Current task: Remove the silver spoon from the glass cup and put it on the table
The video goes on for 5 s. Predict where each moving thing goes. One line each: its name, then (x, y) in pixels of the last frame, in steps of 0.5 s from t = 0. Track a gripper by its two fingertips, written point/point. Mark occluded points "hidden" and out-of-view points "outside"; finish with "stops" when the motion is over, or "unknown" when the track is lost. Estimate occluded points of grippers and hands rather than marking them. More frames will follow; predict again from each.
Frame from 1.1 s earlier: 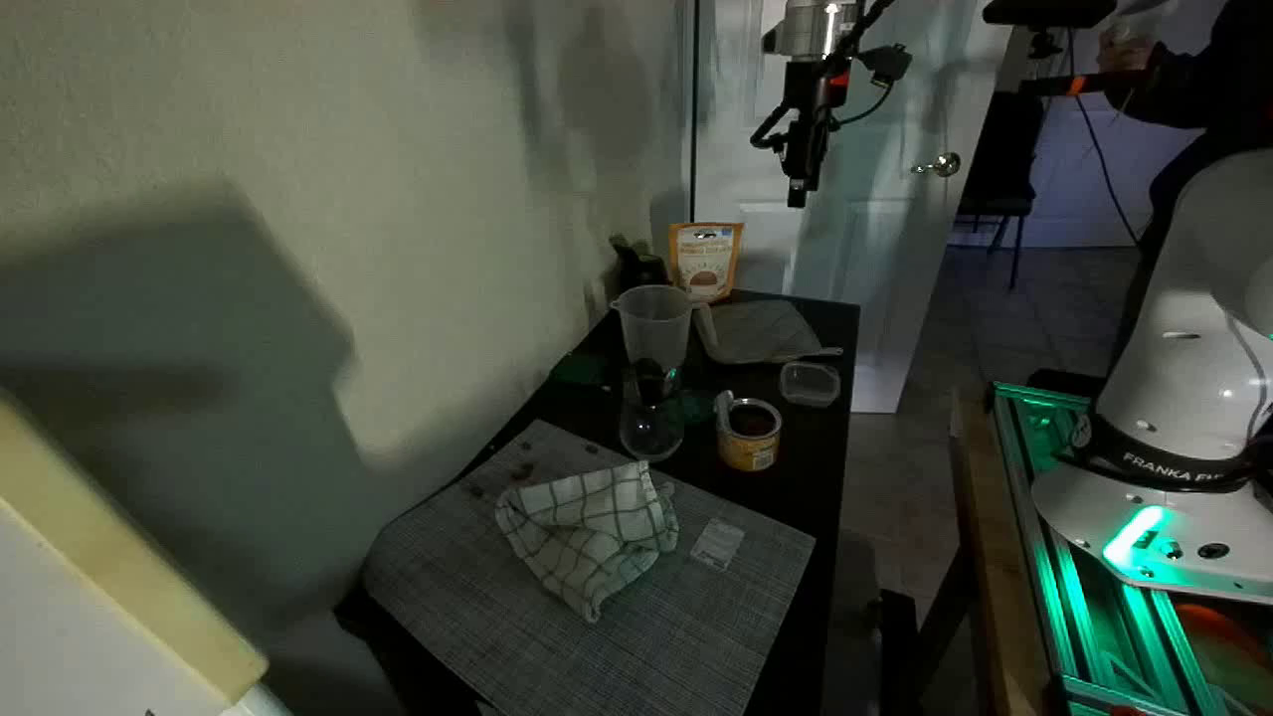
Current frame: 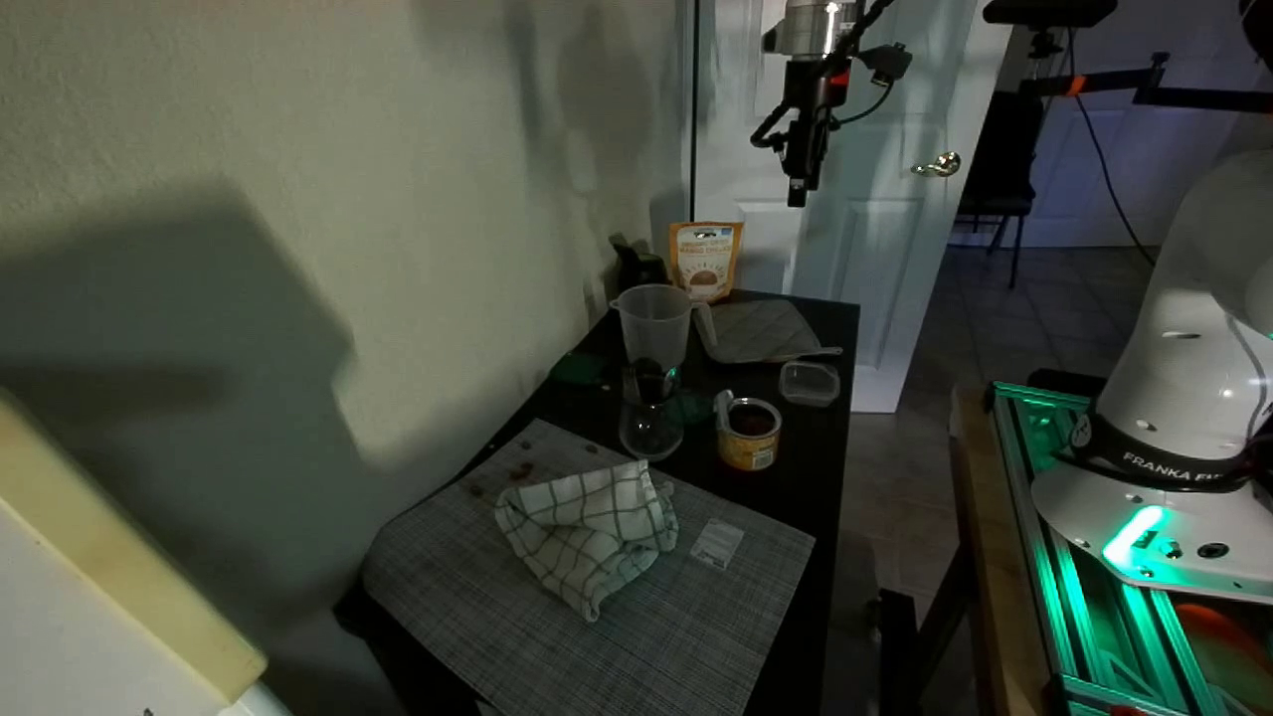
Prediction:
silver spoon: (658, 404) (658, 404) (658, 404) (658, 404) (658, 404) (658, 404) (658, 404) (658, 404) (654, 398) (661, 355) (668, 346)
gripper: (810, 189)/(798, 206) (789, 202)/(780, 217) (738, 265)/(753, 290) (738, 292)/(767, 321) (712, 321)/(756, 350) (682, 334)/(737, 365) (654, 344)/(697, 369) (652, 386)/(669, 395) (665, 381)/(670, 384) (666, 326)/(673, 328) (688, 313)/(696, 316)

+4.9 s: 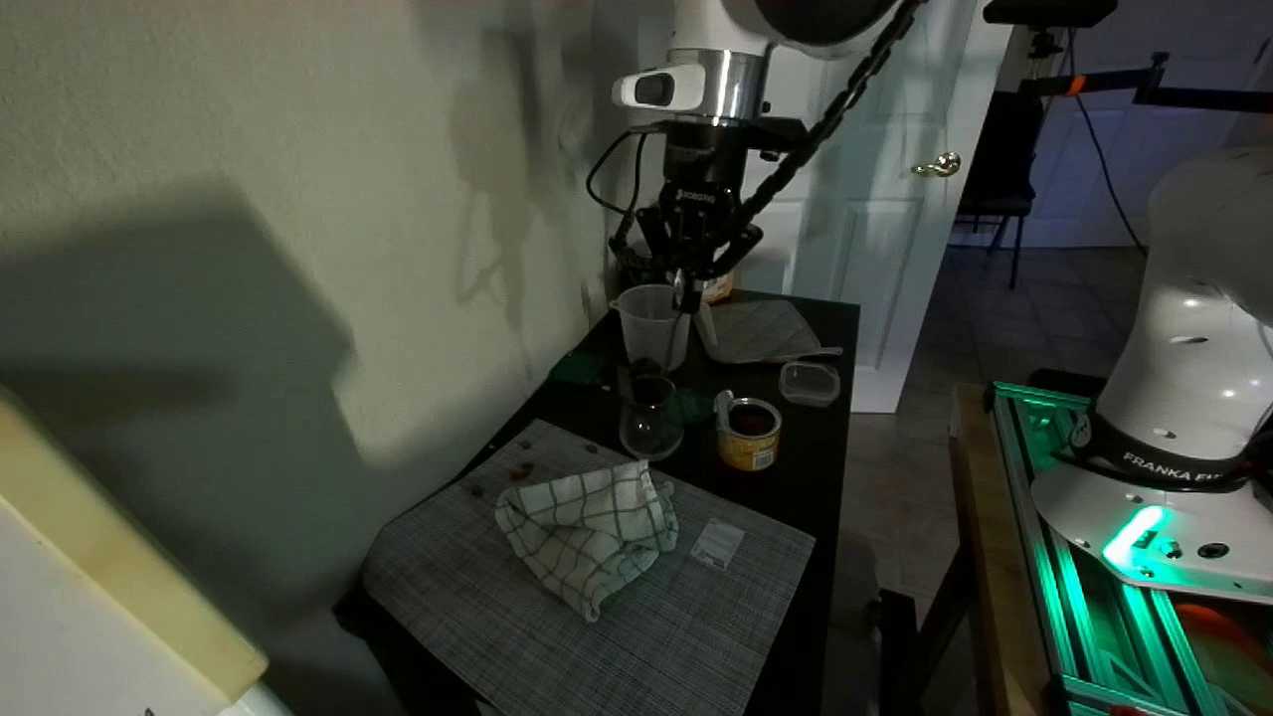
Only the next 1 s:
silver spoon: (672, 340) (638, 384) (605, 453)
gripper: (682, 307)/(689, 310) (654, 357)/(663, 361) (615, 432)/(628, 439)

